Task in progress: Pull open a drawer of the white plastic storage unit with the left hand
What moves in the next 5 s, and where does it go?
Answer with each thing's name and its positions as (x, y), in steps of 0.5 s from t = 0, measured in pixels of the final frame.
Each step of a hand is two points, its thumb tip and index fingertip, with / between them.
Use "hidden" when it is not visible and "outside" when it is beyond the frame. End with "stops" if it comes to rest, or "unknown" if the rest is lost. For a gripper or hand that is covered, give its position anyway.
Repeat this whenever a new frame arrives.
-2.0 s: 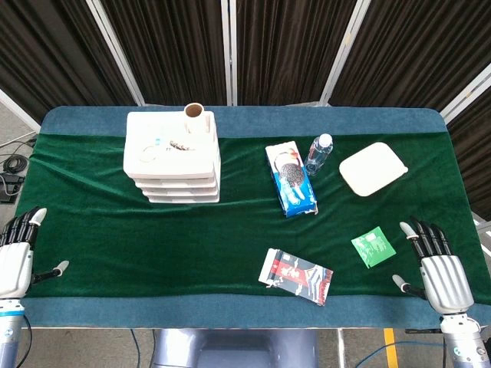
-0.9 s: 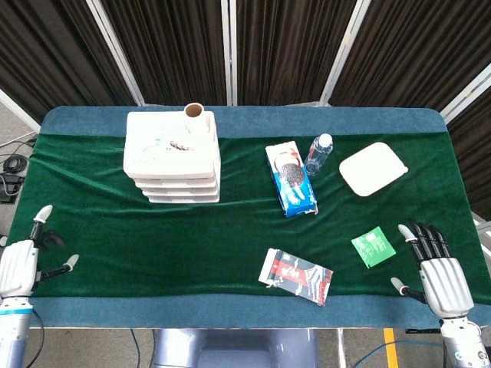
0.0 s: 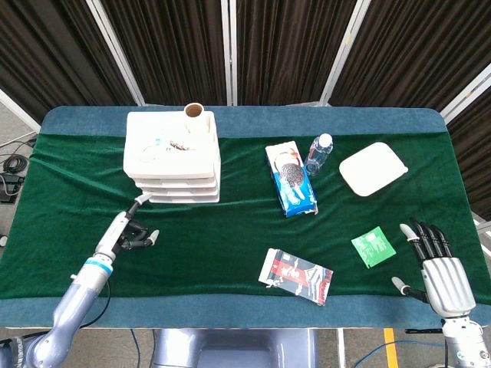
clear plastic drawer: (175, 167) (175, 167) (175, 167) (175, 167) (177, 168) (177, 175) (177, 180) stops
left robot hand: (157, 232)/(150, 195) (173, 222)/(168, 189) (184, 215)/(178, 184) (190, 212)/(180, 184) (194, 213)/(183, 185) (195, 219)/(185, 190) (194, 226)/(184, 196) (192, 227)/(182, 198) (189, 227)/(178, 199) (185, 230)/(176, 202) (179, 237)/(178, 207)

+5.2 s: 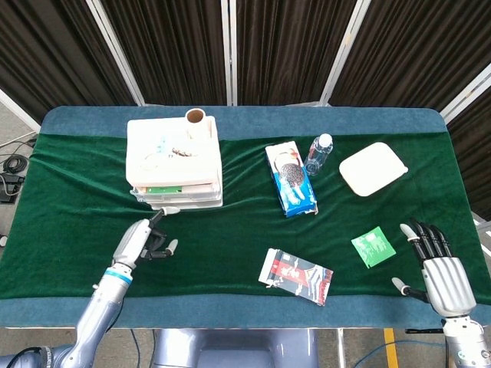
clear plastic drawer: (174, 182) (174, 182) (174, 182) (175, 184) (176, 189) (177, 195) (178, 197) (178, 199) (178, 201) (178, 204) (178, 207)
left robot hand: (176, 240)/(179, 209) (163, 223)/(163, 191) (164, 217)/(166, 190) (167, 217)/(169, 192) (169, 221)/(171, 199) (172, 225)/(173, 209) (172, 228)/(173, 211) (172, 230)/(174, 214) (173, 233)/(175, 217) (173, 238)/(176, 223) (173, 241)/(176, 225)

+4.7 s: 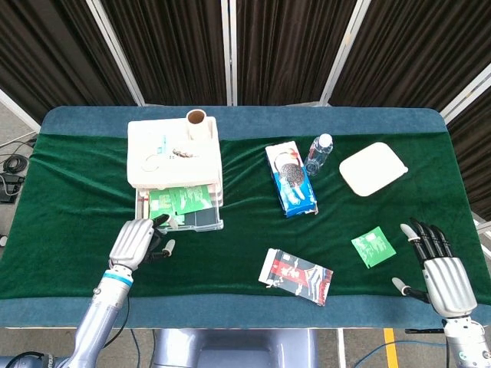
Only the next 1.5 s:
left robot hand: (173, 241)/(176, 225) (173, 241)/(176, 225) (171, 239)/(170, 201) (148, 241)/(140, 195)

